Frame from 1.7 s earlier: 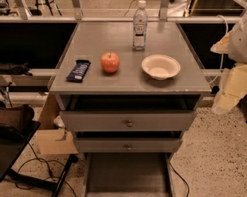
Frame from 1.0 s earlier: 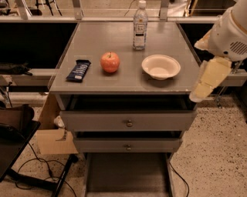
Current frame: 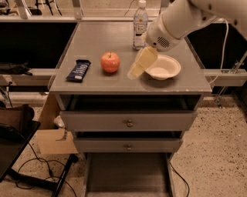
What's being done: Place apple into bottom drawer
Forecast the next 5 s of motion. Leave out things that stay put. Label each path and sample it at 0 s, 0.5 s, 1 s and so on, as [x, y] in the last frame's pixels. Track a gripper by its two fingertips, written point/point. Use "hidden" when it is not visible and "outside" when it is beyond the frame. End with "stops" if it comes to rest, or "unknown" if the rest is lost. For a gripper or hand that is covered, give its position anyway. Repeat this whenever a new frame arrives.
red apple: [110, 62] [110, 62] [110, 62] [110, 62] [109, 63] [109, 63] [110, 61] [113, 56] [120, 54] [129, 76] [145, 108]
robot gripper: [131, 77]/[142, 37] [118, 73]/[129, 38] [106, 70]/[117, 38] [101, 73]/[110, 46] [99, 72]/[104, 54] [99, 70]/[104, 55] [100, 68]/[105, 53] [102, 65]/[108, 48] [107, 65]/[113, 43] [114, 88]/[125, 62] [130, 119]/[142, 94]

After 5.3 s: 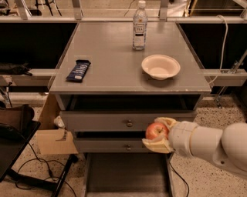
red apple: [157, 134] [166, 145] [166, 151] [162, 154] [159, 157] [156, 163] [154, 169] [150, 174] [148, 178] [146, 181] [146, 181]
robot gripper: [143, 141]/[155, 120] [152, 151]/[163, 133] [154, 157]/[163, 140] [151, 160]/[159, 144] [148, 163]/[156, 148] [147, 168]/[154, 154] [146, 174]/[152, 161] [143, 178]/[149, 166] [141, 184]/[147, 171] [139, 187]/[145, 174] [139, 187]/[145, 174]

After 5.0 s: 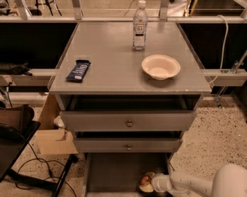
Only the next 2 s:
red apple: [146, 181] [146, 181] [149, 184] stops
robot gripper: [139, 187]/[145, 174] [139, 187]/[145, 174] [140, 195]/[151, 169] [141, 195]/[152, 169] [144, 195]/[154, 170]

